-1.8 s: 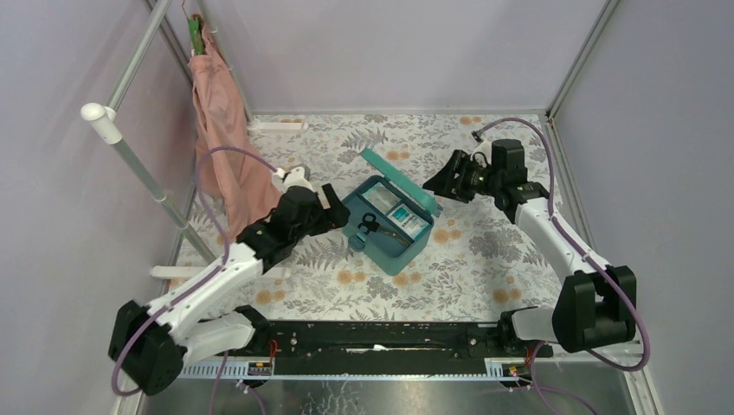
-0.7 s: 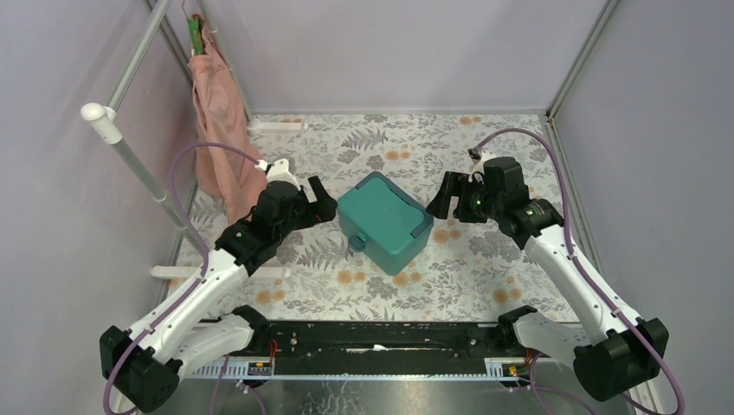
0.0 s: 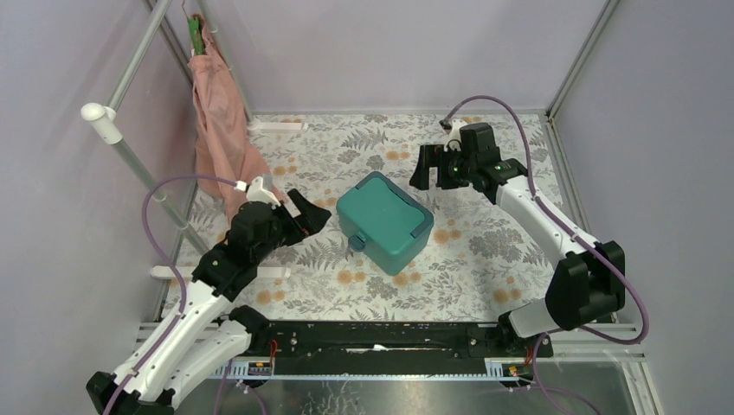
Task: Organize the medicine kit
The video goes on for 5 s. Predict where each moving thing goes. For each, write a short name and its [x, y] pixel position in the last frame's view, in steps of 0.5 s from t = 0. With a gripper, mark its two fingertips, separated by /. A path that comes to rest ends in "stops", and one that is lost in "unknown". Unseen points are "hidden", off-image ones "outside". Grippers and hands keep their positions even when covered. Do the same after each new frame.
robot's left gripper: [305, 223]/[330, 212] [304, 225]/[327, 213] [323, 233]/[344, 220] [342, 210]/[365, 199] [356, 191]/[380, 184] [336, 225]/[358, 214] [342, 232]/[363, 221] [344, 233]/[364, 222] [345, 228]/[365, 217] [348, 228]/[369, 217] [352, 225]/[370, 216]
robot's right gripper: [411, 181]/[438, 180] [431, 162]/[457, 166] [399, 194]/[421, 194] [401, 213]/[424, 213] [408, 219]/[432, 220] [403, 206]/[427, 210] [398, 204]/[421, 207] [398, 202]/[419, 204] stops

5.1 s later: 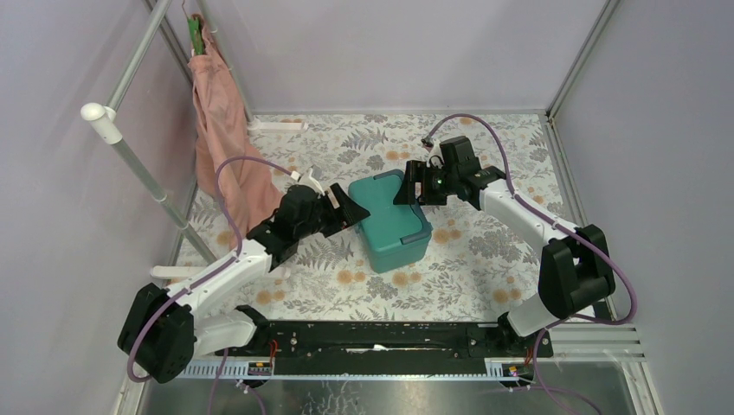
robot's left gripper: [352, 222]/[370, 213] [351, 223]/[368, 215] [353, 225]/[368, 218] [353, 225]/[367, 219] [356, 221]/[370, 215] [343, 210]/[360, 202] [342, 226]/[361, 217] stops

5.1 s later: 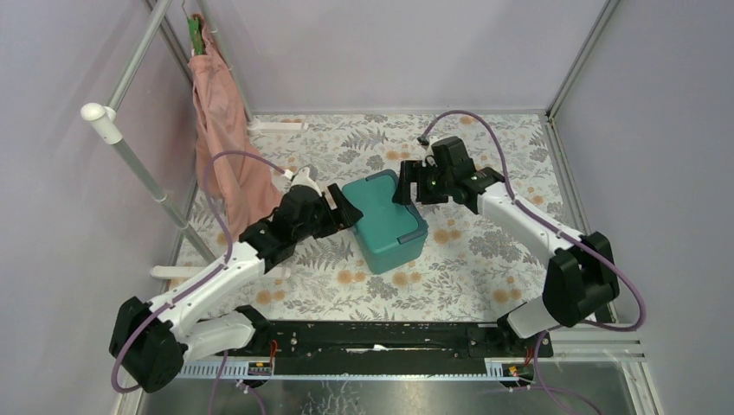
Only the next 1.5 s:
robot's left gripper: [338, 222]/[361, 213] [277, 212]/[309, 200] [244, 225]/[278, 211] [239, 229]/[273, 213]
robot's right gripper: [393, 199]/[419, 198] [446, 183]/[480, 186] [511, 213]/[547, 228] [523, 223]/[559, 242]

